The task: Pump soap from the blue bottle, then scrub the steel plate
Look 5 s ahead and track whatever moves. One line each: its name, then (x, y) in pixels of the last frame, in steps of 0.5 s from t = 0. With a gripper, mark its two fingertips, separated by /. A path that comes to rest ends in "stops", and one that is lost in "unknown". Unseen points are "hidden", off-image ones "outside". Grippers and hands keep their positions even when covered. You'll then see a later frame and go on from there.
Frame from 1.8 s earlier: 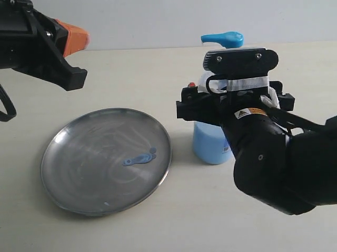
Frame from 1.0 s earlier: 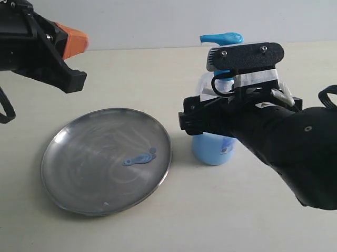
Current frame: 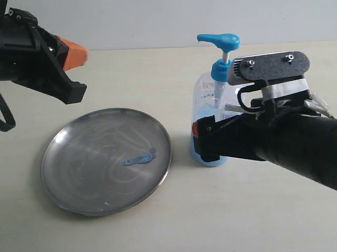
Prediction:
robot's left gripper: (84, 52)/(84, 52) (68, 102)/(69, 102) outside outside outside (8, 158)/(8, 158) (19, 149)/(20, 150) (20, 147)/(20, 147) (22, 141)/(22, 142) (54, 178)/(55, 178) (89, 150)/(90, 150)
robot's right gripper: (197, 129)/(255, 117) (179, 186)/(228, 156) outside/(218, 221) (258, 191)/(274, 170) (273, 140)/(273, 140) (298, 99)/(299, 99) (302, 100)/(302, 100) stops

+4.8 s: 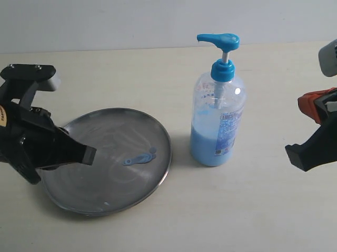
robot's left gripper: (79, 157)/(80, 157) (92, 154)/(93, 154) (108, 142)/(108, 142) (143, 141)/(143, 141) (157, 155)/(158, 155) (157, 161)/(157, 161) (158, 155)/(159, 155) (143, 152)/(143, 152) (133, 165)/(134, 165) (153, 160)/(154, 160) (150, 150)/(150, 151)
robot's right gripper: (301, 102)/(302, 102) (301, 102)/(302, 102) (301, 102)/(302, 102) (301, 102)/(302, 102) (294, 101)/(294, 101) (322, 81)/(323, 80) outside stops

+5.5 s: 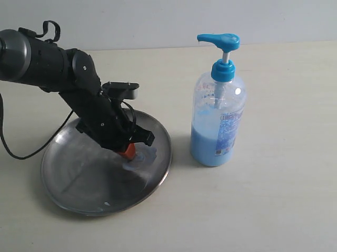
robot's left gripper: (135, 158)/(135, 158) (145, 153)/(145, 153) (139, 160)/(139, 160) (144, 152)/(144, 152) (145, 163)/(146, 163) (151, 161)/(151, 161) (156, 156)/(156, 156) (155, 148)/(156, 148) (143, 152)/(143, 152) (147, 174)/(147, 174) (153, 151)/(153, 152)

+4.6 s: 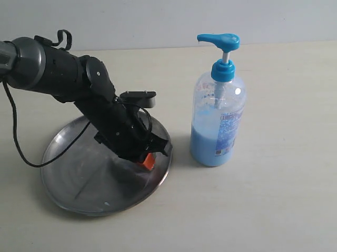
robot's left gripper: (153, 171)/(154, 171) (144, 151)/(145, 151) (142, 171)/(142, 171) (133, 160)/(134, 160) (158, 138)/(158, 138) (151, 111)/(152, 111) (140, 76)/(141, 77) (125, 85)/(126, 85) (86, 88)/(87, 88) (12, 80)/(12, 81) outside

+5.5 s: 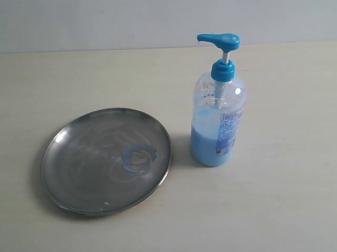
robot's right gripper: outside outside outside outside outside outside outside outside outside (302, 148)/(302, 148) (331, 138)/(332, 138)

